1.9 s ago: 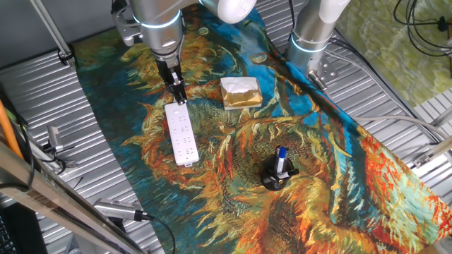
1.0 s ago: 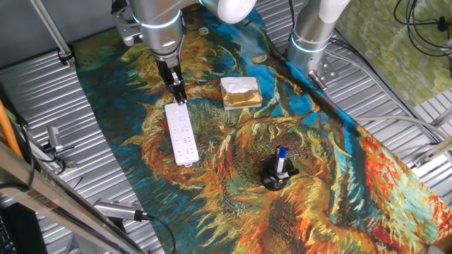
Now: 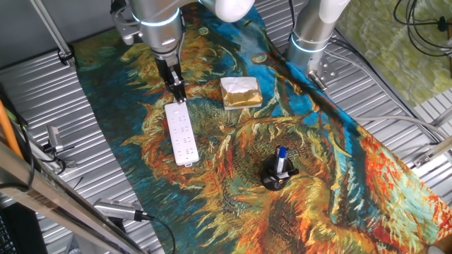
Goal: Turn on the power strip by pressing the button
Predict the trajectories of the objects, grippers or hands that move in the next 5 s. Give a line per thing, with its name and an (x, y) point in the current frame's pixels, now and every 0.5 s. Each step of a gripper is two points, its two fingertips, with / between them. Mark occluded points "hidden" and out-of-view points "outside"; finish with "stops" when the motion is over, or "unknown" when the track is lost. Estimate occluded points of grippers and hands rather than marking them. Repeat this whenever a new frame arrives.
gripper: (181, 102)/(168, 81) (180, 98)/(171, 89) (176, 94)/(176, 94) (172, 97)/(172, 97) (167, 100)/(167, 100) (159, 105)/(159, 105) stops

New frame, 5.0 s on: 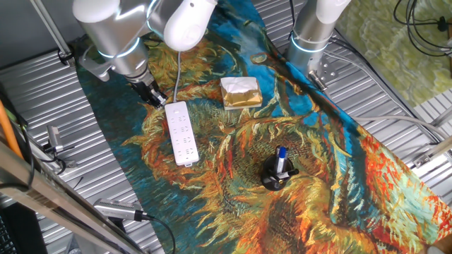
gripper: (159, 108)/(159, 108) (160, 107)/(160, 107) (167, 106)/(167, 106) (172, 109)/(172, 109) (175, 109)/(175, 109) (178, 109)/(178, 109) (177, 110)/(177, 110) (177, 111)/(177, 111) (176, 108)/(176, 108) (172, 108)/(172, 108) (161, 111)/(161, 111)

